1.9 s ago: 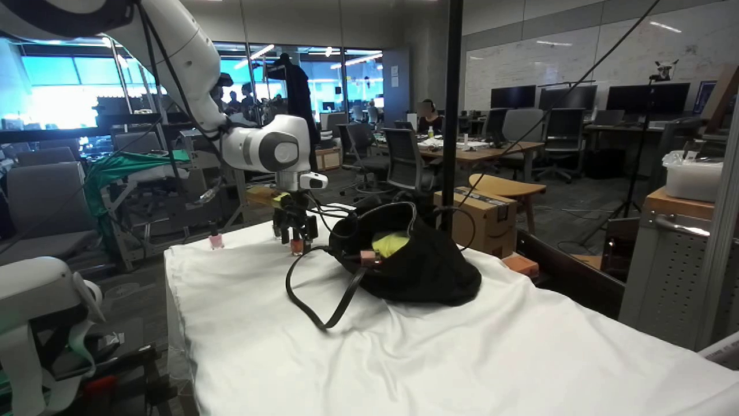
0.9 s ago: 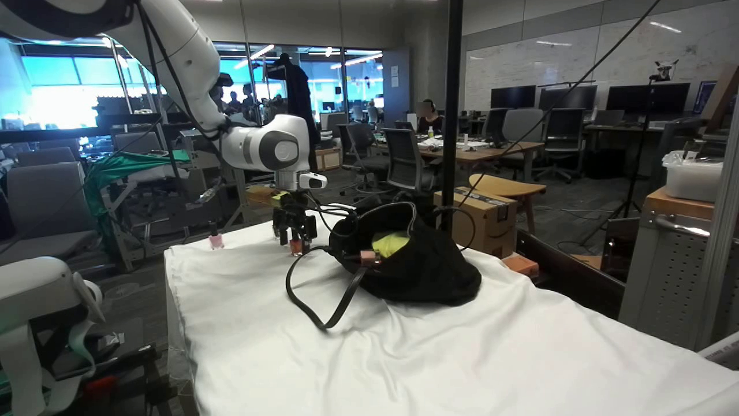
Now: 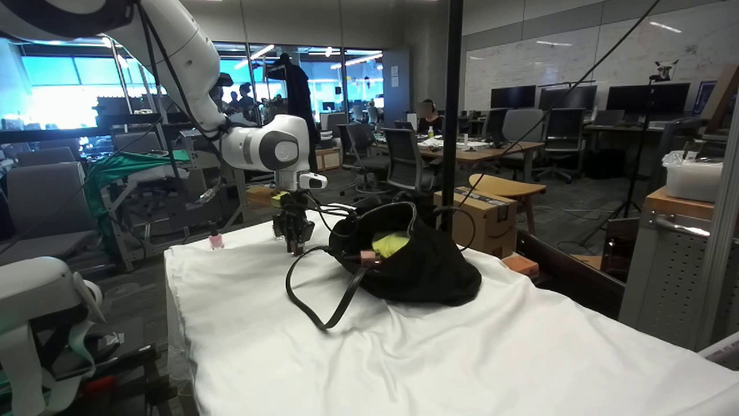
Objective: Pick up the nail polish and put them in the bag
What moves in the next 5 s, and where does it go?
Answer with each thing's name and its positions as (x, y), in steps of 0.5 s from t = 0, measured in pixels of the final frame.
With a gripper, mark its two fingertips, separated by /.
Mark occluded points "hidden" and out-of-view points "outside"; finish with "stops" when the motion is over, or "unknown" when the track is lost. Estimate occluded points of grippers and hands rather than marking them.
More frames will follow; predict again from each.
orange nail polish bottle: (294, 244) (296, 242) (305, 223) (324, 210) (351, 211) (369, 217) (382, 236) (388, 248) stops
gripper: (300, 254)/(292, 251) (302, 253)/(293, 250) (308, 231)/(299, 228) (328, 217)/(319, 214) (355, 218)/(347, 216) (373, 222)/(365, 219) (381, 232)/(371, 227) (377, 230)/(361, 223) (344, 231)/(329, 225) (292, 227)/(278, 223) (255, 224)/(240, 221)

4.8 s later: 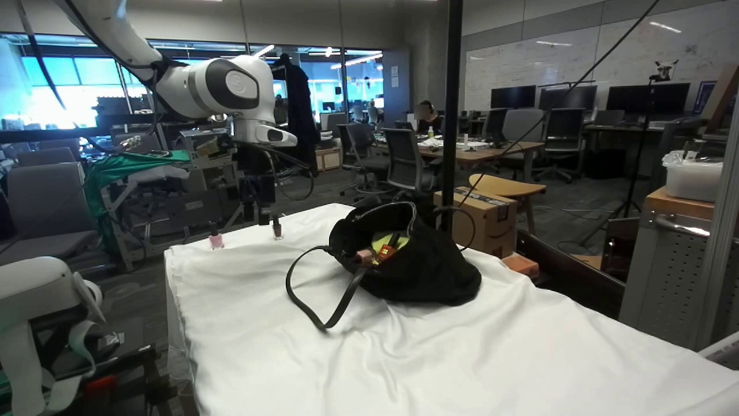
gripper: (266, 224)/(251, 222) (244, 224)/(230, 220) (246, 225)/(235, 219) (256, 223)/(248, 215) (269, 225)/(262, 215) (280, 230)/(274, 220) (286, 237)/(280, 227) (286, 241)/(281, 231) (287, 239)/(281, 229) (285, 235)/(278, 226) (284, 229)/(277, 221)

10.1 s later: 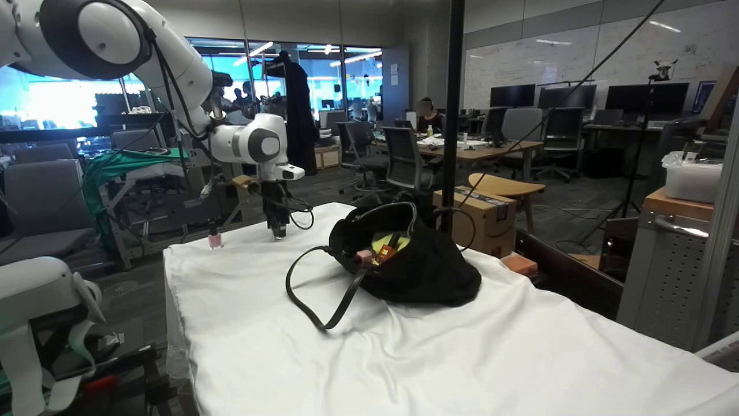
dark nail polish bottle: (277, 228) (276, 229) (275, 230) (284, 225) (299, 217) (322, 211) (348, 208) (370, 210) (381, 218) (380, 229) (374, 242)
gripper: (283, 236)/(272, 228) (280, 237)/(274, 232) (279, 237)/(274, 234) (282, 238)/(278, 235) (302, 227)/(297, 224) (325, 219)/(320, 216) (349, 216)/(345, 213) (371, 220)/(367, 216) (384, 224)/(381, 220) (388, 225)/(383, 219) (380, 222)/(373, 214)

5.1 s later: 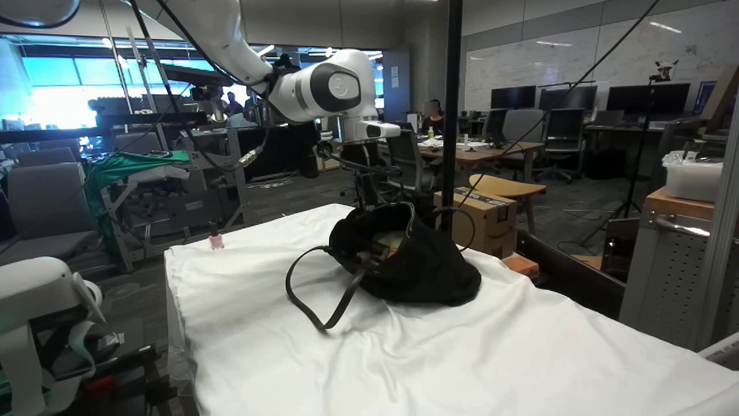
gripper: (373, 221)/(365, 213) (330, 214)/(324, 208) (282, 217)/(275, 212) (255, 224)/(245, 219) (230, 230)/(215, 224) (221, 234)/(203, 227) (219, 234)/(199, 227) stops

